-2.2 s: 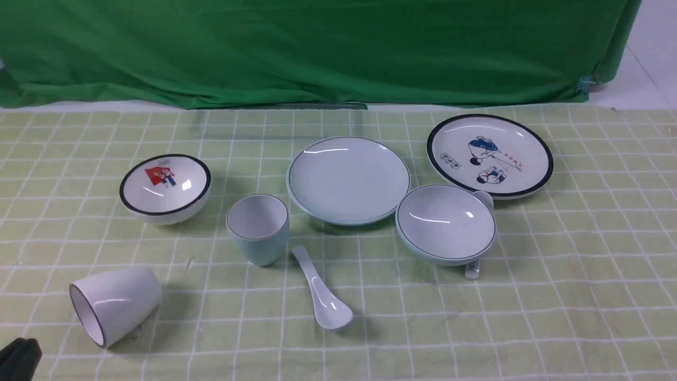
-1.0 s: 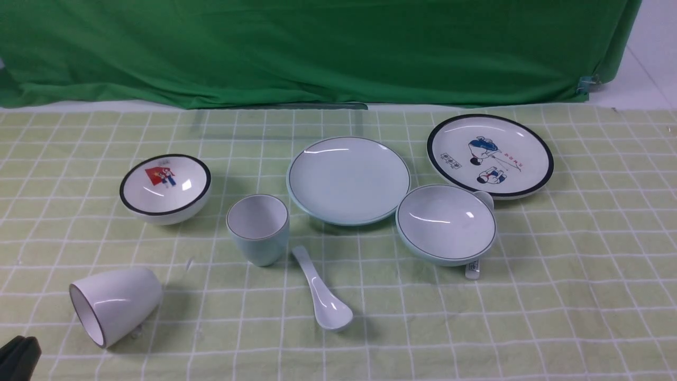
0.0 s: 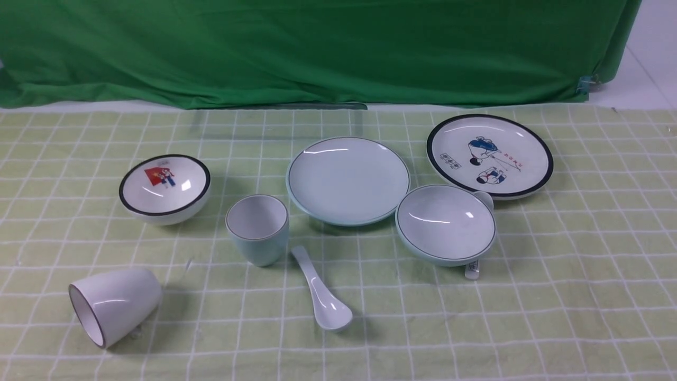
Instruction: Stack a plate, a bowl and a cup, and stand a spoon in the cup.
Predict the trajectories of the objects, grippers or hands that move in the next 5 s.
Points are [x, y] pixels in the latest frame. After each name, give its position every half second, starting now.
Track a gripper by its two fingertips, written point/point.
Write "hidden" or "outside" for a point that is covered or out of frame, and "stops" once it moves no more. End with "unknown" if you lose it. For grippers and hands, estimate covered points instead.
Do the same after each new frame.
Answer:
white cup with black rim: [114, 306] [114, 306] [114, 306] [123, 278] [135, 256] [134, 257] [144, 251] stops
pale blue bowl: [445, 224] [445, 224] [445, 224] [445, 224] [445, 224] [445, 224] [445, 224] [449, 231] [404, 205] [354, 166] [356, 165]
pale blue cup: [258, 229] [258, 229] [258, 229] [258, 229] [258, 229] [258, 229] [258, 229] [258, 229] [258, 229] [261, 226] [293, 185]
robot's left gripper: outside [14, 192]/[15, 192] [81, 323]/[82, 323] [116, 255]/[117, 255] [137, 222]/[138, 222] [170, 186]/[171, 187] [194, 202]/[196, 202] [191, 199]/[199, 200] [205, 183]/[214, 184] [228, 215]/[252, 219] [259, 193]/[261, 194]
robot's right gripper: outside [674, 142]/[675, 142] [555, 249]/[556, 248] [550, 237]/[551, 236] [550, 236]/[551, 236] [532, 224]/[533, 224] [489, 201]/[515, 190] [490, 217]/[495, 215] [436, 156]/[440, 155] [384, 147]/[387, 145] [388, 156]/[402, 151]

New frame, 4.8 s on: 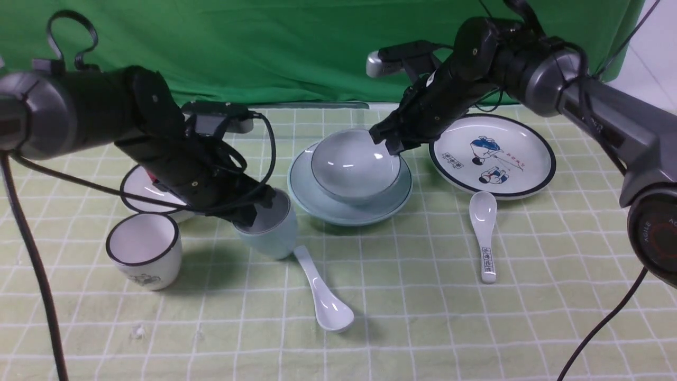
pale blue cup: [267, 223] [332, 127] [347, 141] [359, 153] [360, 153] hidden [360, 153] stops
plain white spoon: [323, 289] [323, 289] [323, 289] [323, 289] [323, 289] [322, 278] [316, 222] [330, 83] [347, 108] [345, 118] [344, 124]
robot's left gripper: [246, 218]/[249, 218] [314, 123]/[316, 123] [335, 148]/[338, 149] [315, 123]/[342, 130] [193, 101]/[215, 105] [61, 287]/[86, 293] [42, 255]/[69, 261] [46, 239]/[73, 244] [50, 239]/[77, 245] [49, 227]/[77, 233] [48, 226]/[77, 232]
robot's right gripper: [388, 148]/[395, 145] [396, 119]/[415, 111] [428, 134]/[447, 123] [424, 150]/[452, 135] [354, 188]/[386, 170] [292, 276]/[318, 250] [274, 204]/[284, 196] [311, 54]/[323, 49] [328, 84]/[340, 78] [369, 20]/[380, 13] outside

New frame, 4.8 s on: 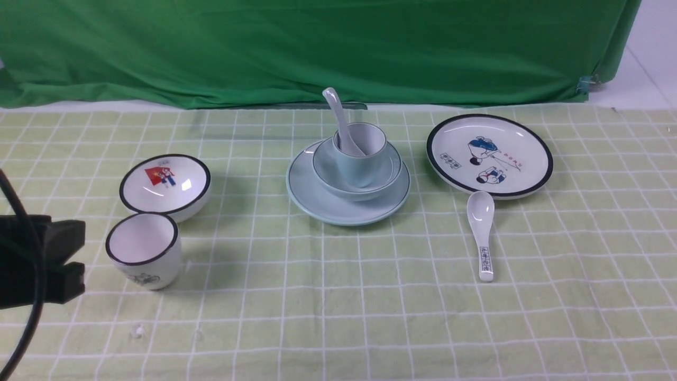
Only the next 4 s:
robot's left gripper: [49, 226]/[77, 232] [48, 226]/[78, 232] [47, 226]/[78, 232] [49, 219]/[81, 226] [49, 203]/[82, 210] [3, 193]/[40, 200] [8, 319]/[21, 321] [37, 361]/[37, 361] [36, 362]/[36, 362]
robot's right gripper: outside [611, 215]/[614, 213] [587, 376]/[589, 374] outside outside outside outside stops

